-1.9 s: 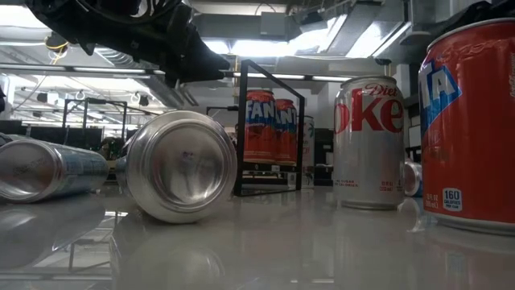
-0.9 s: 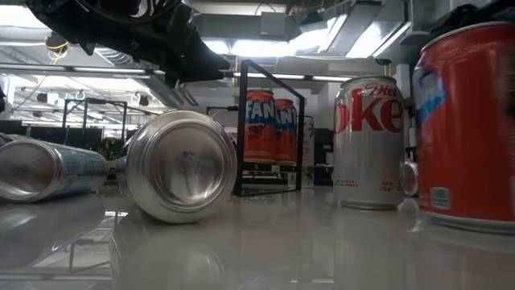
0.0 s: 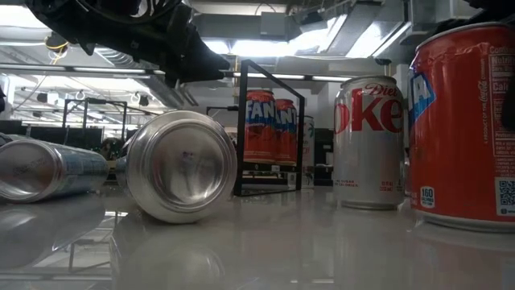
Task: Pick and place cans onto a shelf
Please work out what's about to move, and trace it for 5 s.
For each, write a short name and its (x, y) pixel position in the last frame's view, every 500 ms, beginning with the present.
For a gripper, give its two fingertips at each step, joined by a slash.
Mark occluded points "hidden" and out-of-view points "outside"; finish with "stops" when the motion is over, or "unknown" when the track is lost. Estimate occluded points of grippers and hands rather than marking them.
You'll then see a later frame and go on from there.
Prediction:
red Fanta can: (468, 127) (468, 127) (451, 101) (423, 58) (406, 32) hidden (233, 27) (227, 81) (224, 106) (220, 119) (216, 116)
robot's left gripper: (224, 76)/(229, 67) (224, 76)/(229, 67) (224, 75)/(229, 66) (217, 49)/(221, 38) (196, 36)/(199, 26) (193, 45)/(196, 36) (183, 51)/(189, 45) (182, 55)/(188, 50) stops
robot's right gripper: (513, 129)/(445, 131) (512, 127)/(444, 131) (510, 100)/(439, 110) (477, 43)/(415, 69) outside outside (237, 8)/(235, 16) (228, 79)/(228, 84) (224, 110)/(223, 112) (224, 117)/(223, 120) (216, 111)/(219, 116)

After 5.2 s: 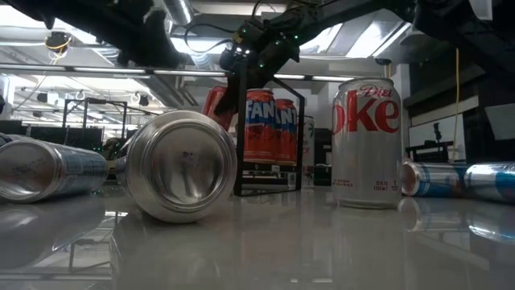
red Fanta can: (214, 115) (212, 114) (207, 112) (204, 125) (204, 127) (204, 130) (204, 131) (205, 131) (211, 131) (219, 131) (221, 132)
robot's left gripper: (177, 67)/(186, 63) (190, 100)/(199, 98) (191, 127)/(200, 127) (188, 131)/(196, 132) (184, 135)/(192, 136) (184, 134)/(192, 136) (184, 134)/(192, 136) (186, 133)/(193, 135) (192, 132)/(198, 133) (197, 128)/(203, 128) (198, 126)/(204, 126)
robot's right gripper: (215, 111)/(219, 116) (210, 107)/(216, 114) (206, 109)/(213, 114) (202, 125)/(209, 129) (202, 127)/(210, 130) (199, 112)/(208, 117) (213, 93)/(219, 99) (221, 105)/(227, 107) (218, 103)/(224, 104) stops

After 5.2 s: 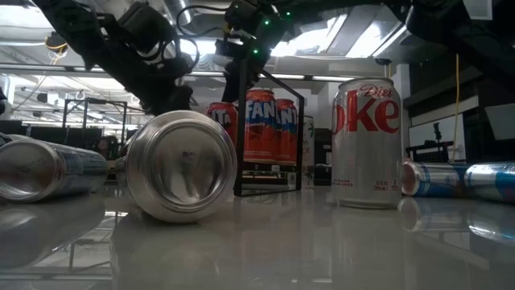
red Fanta can: (222, 132) (223, 132) (225, 132) (226, 132) (226, 132) (226, 132) (229, 132) (241, 133) (248, 133) stops
robot's left gripper: (193, 127)/(200, 128) (189, 125)/(198, 127) (198, 123)/(205, 122) (204, 120)/(210, 119) (200, 122)/(207, 122) (196, 124)/(203, 125) (202, 134)/(211, 135) (221, 130)/(229, 128) (221, 131)/(230, 130) (213, 111)/(222, 109) (211, 88)/(218, 85)
robot's right gripper: (222, 106)/(229, 102) (239, 104)/(243, 103) (237, 109)/(242, 108) (238, 110)/(243, 107) (242, 100)/(247, 97) (278, 77)/(279, 78) (286, 79)/(290, 80) (288, 90)/(292, 89) (285, 88)/(290, 87) (318, 53)/(321, 60) outside/(352, 30)

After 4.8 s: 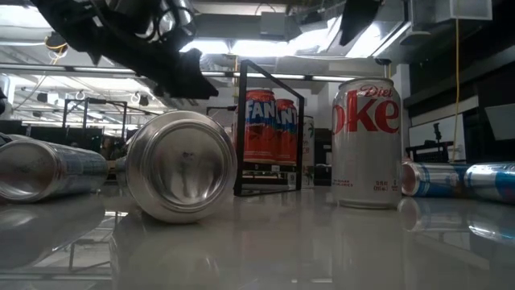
robot's left gripper: (210, 96)/(218, 93) (214, 84)/(220, 80) (215, 82)/(221, 78) (213, 87)/(219, 83) stops
robot's right gripper: (342, 30)/(341, 45) outside outside outside outside outside outside outside outside outside outside

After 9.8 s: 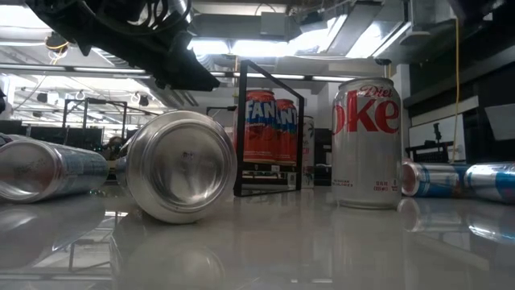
red Fanta can: hidden (484, 60) (368, 34) (251, 8) (237, 38) (223, 69) (214, 87) (220, 94) (221, 101) stops
silver Diet Coke can: (367, 143) (367, 143) (358, 144) (348, 144) stops
robot's left gripper: (213, 88)/(219, 85) (215, 82)/(221, 78) (201, 49)/(207, 43) (189, 53)/(197, 50) (182, 72)/(191, 71) (179, 83)/(188, 81) (186, 87)/(192, 82) (187, 114)/(194, 109) (191, 131)/(199, 128) stops
robot's right gripper: outside outside/(474, 58) outside outside (241, 20)/(232, 22) (225, 75)/(215, 73) (223, 84)/(212, 81) (227, 86)/(215, 84) (225, 101)/(214, 98) stops

